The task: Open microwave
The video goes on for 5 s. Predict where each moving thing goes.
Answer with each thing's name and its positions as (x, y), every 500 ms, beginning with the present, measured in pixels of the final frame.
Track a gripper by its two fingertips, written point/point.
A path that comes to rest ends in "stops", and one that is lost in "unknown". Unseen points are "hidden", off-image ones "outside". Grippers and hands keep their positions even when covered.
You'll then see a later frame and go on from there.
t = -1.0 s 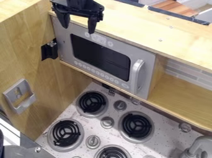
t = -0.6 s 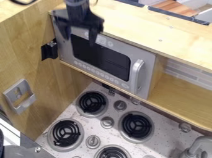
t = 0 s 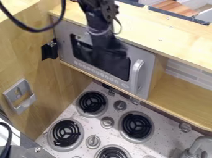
grey microwave door: (104, 58) (104, 58) (104, 58) (104, 58) (104, 58) (98, 64) (92, 69) stops
black robot gripper: (84, 60)/(110, 69) (115, 74)/(141, 84) (126, 75)/(148, 85) (128, 74)/(144, 82) (128, 76)/(138, 80) (113, 87)/(124, 92) (98, 94)/(113, 100) (93, 89)/(116, 99) (85, 70)/(113, 81) (117, 58)/(143, 69) (127, 63)/(152, 75)

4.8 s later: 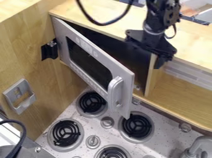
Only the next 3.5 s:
grey microwave door: (94, 68) (92, 69) (79, 76) (65, 80) (50, 82) (43, 83) (43, 83) (44, 83)
black robot gripper: (131, 57)/(156, 69) (121, 72)/(145, 83) (102, 84)/(126, 92) (76, 89)/(101, 95) (57, 90)/(82, 94) (46, 89)/(73, 92) stops

